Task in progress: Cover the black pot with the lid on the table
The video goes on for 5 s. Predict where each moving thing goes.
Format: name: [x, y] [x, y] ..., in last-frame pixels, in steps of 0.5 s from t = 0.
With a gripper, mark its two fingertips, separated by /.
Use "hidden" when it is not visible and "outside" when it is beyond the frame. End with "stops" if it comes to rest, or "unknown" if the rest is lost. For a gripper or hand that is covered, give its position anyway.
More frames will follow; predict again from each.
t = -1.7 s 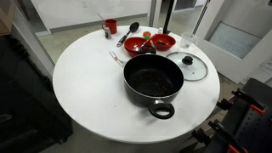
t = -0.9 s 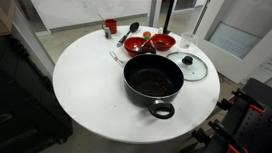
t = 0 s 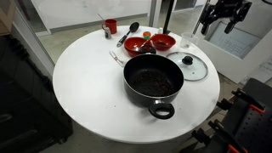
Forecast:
glass lid with black knob: [187, 66] [187, 66] [187, 66] [187, 66] [187, 66] [187, 66] [187, 66] [186, 66] [186, 65] [189, 63] [191, 55]
gripper: [226, 32]/[204, 35] [213, 44]/[193, 45] [204, 49]/[186, 50] [203, 51]/[185, 53] [202, 57]/[185, 58] [201, 56]/[183, 56] [197, 57]/[180, 56] [192, 60]/[181, 60] [191, 59]/[183, 59] [194, 59]/[185, 59] [199, 52]/[189, 53]

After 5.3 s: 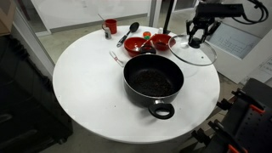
glass lid with black knob: [193, 50] [187, 34] [181, 19] [174, 35] [172, 57] [169, 62] [161, 71] [158, 72] [155, 72] [153, 72] [153, 73]
gripper: [201, 42]/[191, 42] [201, 20]/[190, 20] [192, 4]/[179, 4] [183, 23]/[170, 26] [178, 43]/[166, 47] [177, 48]/[165, 52] [167, 58]/[156, 62] [161, 60]/[149, 64] [159, 59]/[148, 62] stops

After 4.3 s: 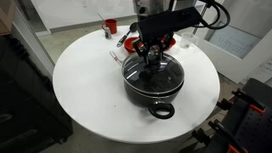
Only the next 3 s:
gripper: [159, 59]/[148, 63] [158, 60]/[147, 63] [158, 60]/[147, 63] [159, 61]/[148, 64] [163, 64]/[152, 68] [172, 66]/[153, 73] [184, 58]/[163, 68]

